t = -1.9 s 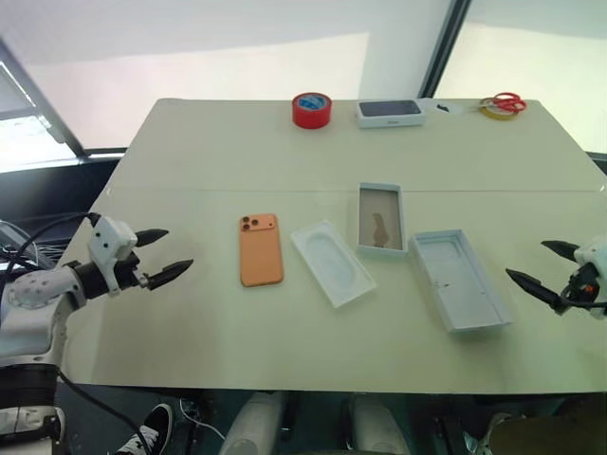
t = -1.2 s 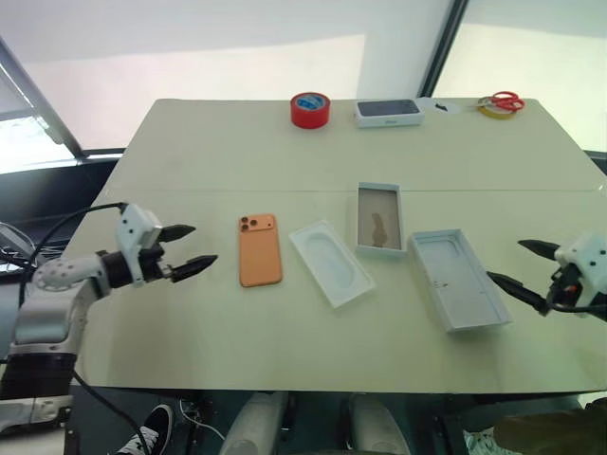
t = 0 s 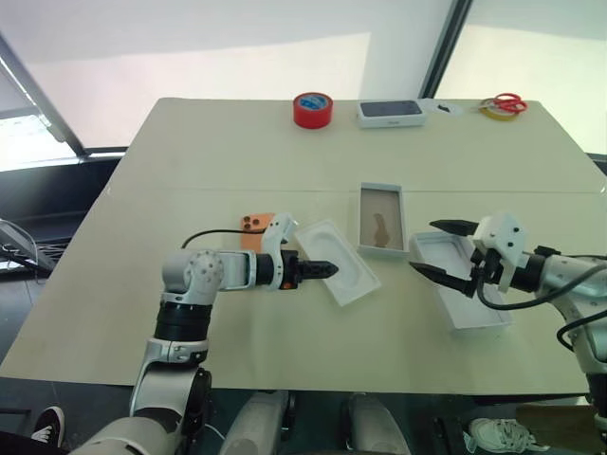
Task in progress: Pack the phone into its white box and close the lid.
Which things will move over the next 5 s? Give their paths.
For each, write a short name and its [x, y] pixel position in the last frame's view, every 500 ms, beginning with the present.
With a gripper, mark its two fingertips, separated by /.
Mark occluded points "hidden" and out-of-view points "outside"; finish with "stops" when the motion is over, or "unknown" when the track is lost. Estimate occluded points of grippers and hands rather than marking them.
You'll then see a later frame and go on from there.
white insert tray: [337, 263] [338, 260] [333, 246] [312, 224] [308, 214] [317, 211] [334, 234] [349, 243] [349, 250] stops
white box base: [381, 220] [381, 220] [381, 220] [381, 220] [379, 223] [348, 251] stops
left gripper: [339, 269]/[330, 271] [328, 266]/[321, 269] [318, 250]/[313, 253] [295, 229]/[291, 231] [291, 221]/[287, 223] [299, 219]/[295, 221] [315, 237]/[311, 239] [332, 244]/[328, 245] [331, 238]/[325, 240] [288, 221]/[294, 233] [263, 224]/[273, 239]
right gripper: [429, 224]/[409, 263] [429, 223]/[408, 262] [414, 226]/[396, 264] [376, 233]/[367, 266] [375, 250]/[371, 257] [346, 283]/[342, 291] [395, 255]/[387, 298] [414, 225]/[396, 263] [407, 227]/[390, 265] [359, 225]/[354, 235] [334, 259]/[334, 262]

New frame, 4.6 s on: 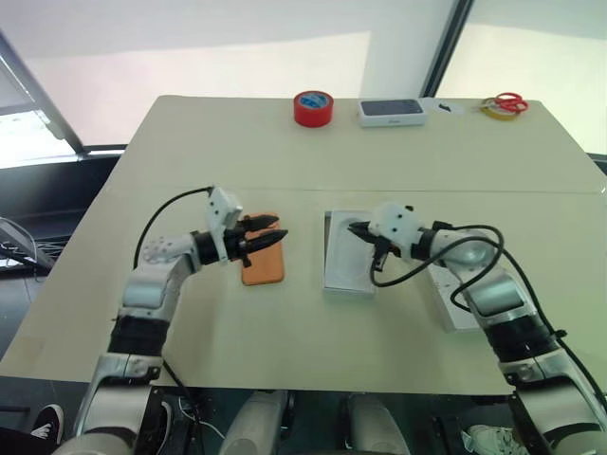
orange phone: [260, 249] [260, 249] [260, 249] [256, 250] [257, 250] [262, 250] [257, 247] [257, 244] [257, 240] [259, 237] [263, 230]
white insert tray: [349, 250] [347, 252] [339, 258] [335, 258] stops
white box base: [348, 255] [346, 256] [338, 262] [335, 262] [335, 263] [337, 264] [332, 263] stops
left gripper: [280, 218]/[288, 231] [262, 224]/[273, 238] [258, 223]/[269, 236] [249, 239]/[250, 248] [247, 253]/[239, 259] [260, 255]/[250, 259] [284, 258]/[269, 263] [276, 256]/[266, 261] [267, 254]/[262, 259] [269, 252]/[263, 256] [274, 248]/[268, 253]
right gripper: [349, 225]/[347, 228] [333, 256]/[333, 259] [328, 245]/[328, 246] [301, 237]/[301, 240] [284, 245]/[284, 248] [283, 249]/[283, 252] [279, 251]/[279, 254] [279, 251]/[279, 254] [279, 251]/[279, 254] [292, 257]/[293, 268] [335, 289]/[340, 322]

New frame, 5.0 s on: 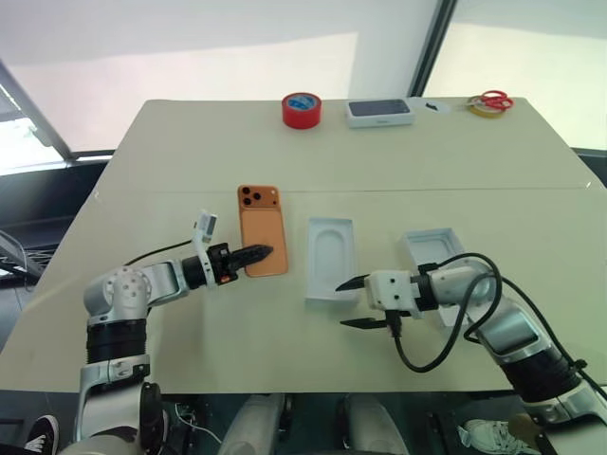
orange phone: [263, 230] [269, 222] [281, 211] [294, 219] [314, 237] [312, 240] [317, 241] [358, 253] [409, 268] [415, 269] [417, 269]
white insert tray: [333, 260] [319, 254] [311, 244] [311, 242] [313, 242] [312, 242] [317, 242] [359, 254] [411, 270] [417, 271] [418, 271]
white box base: [332, 263] [319, 257] [311, 248] [311, 246] [313, 246] [312, 246] [317, 246] [359, 257] [411, 272] [417, 273] [418, 274]
white box lid with phone picture: [450, 279] [450, 279] [452, 279] [456, 280] [458, 282] [455, 280] [458, 281] [472, 285] [491, 290] [501, 290] [514, 290]
left gripper: [274, 248]/[268, 253] [281, 240]/[275, 244] [293, 228]/[286, 233] [304, 233]/[296, 238] [322, 235]/[308, 241] [298, 230]/[289, 235] [291, 238]/[289, 241] [331, 257]/[332, 260] [379, 271]/[380, 274] [364, 260]/[366, 267] [306, 226]/[314, 254]
right gripper: [335, 289]/[340, 322] [321, 288]/[322, 299] [324, 261]/[321, 279] [342, 237]/[336, 273] [349, 230]/[341, 265] [348, 233]/[342, 254] [346, 240]/[345, 247] [384, 257]/[384, 260] [437, 274]/[437, 277] [448, 269]/[444, 276] [475, 246]/[449, 270]

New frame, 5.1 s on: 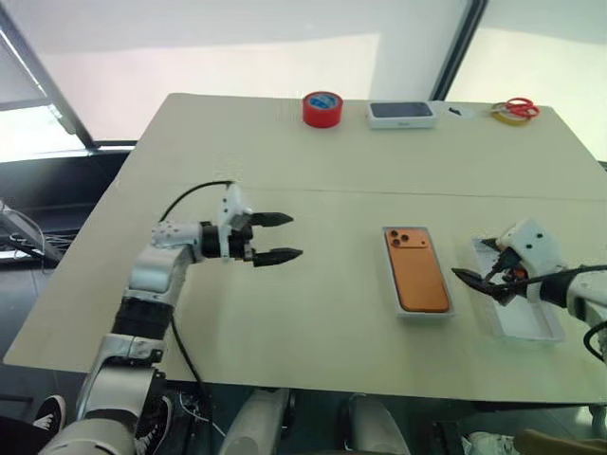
white box lid with phone picture: [516, 290] [511, 287] [505, 284] [481, 253] [423, 212] [371, 263] [372, 264] [390, 265] [408, 271] [409, 271] [414, 269]
left gripper: [294, 219]/[303, 251] [285, 226]/[293, 266] [290, 241]/[295, 285] [295, 250]/[297, 282] [303, 249]/[303, 251] [327, 253]/[327, 256] [359, 262]/[359, 264] [379, 259]/[379, 262] [379, 263]/[379, 266] [365, 271]/[365, 274] [383, 270]/[383, 272]
right gripper: [480, 241]/[451, 269] [482, 252]/[458, 282] [478, 252]/[465, 288] [457, 238]/[452, 266] [409, 226]/[404, 229] [366, 272]/[363, 274] [367, 264]/[364, 266] [399, 249]/[395, 249] [437, 238]/[432, 239] [436, 241]/[432, 244] [437, 245]/[435, 247]

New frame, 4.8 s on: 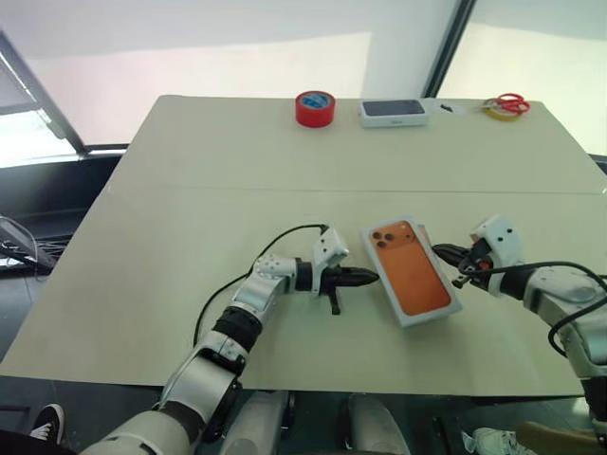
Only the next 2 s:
left gripper: [379, 275]/[379, 278] [387, 261]/[387, 264] [385, 255]/[385, 257] [389, 248]/[389, 251] [401, 247]/[401, 250]
right gripper: [433, 246]/[432, 248] [441, 242]/[439, 245] [440, 236]/[438, 239] [432, 246]/[430, 249] [425, 267]/[423, 270]

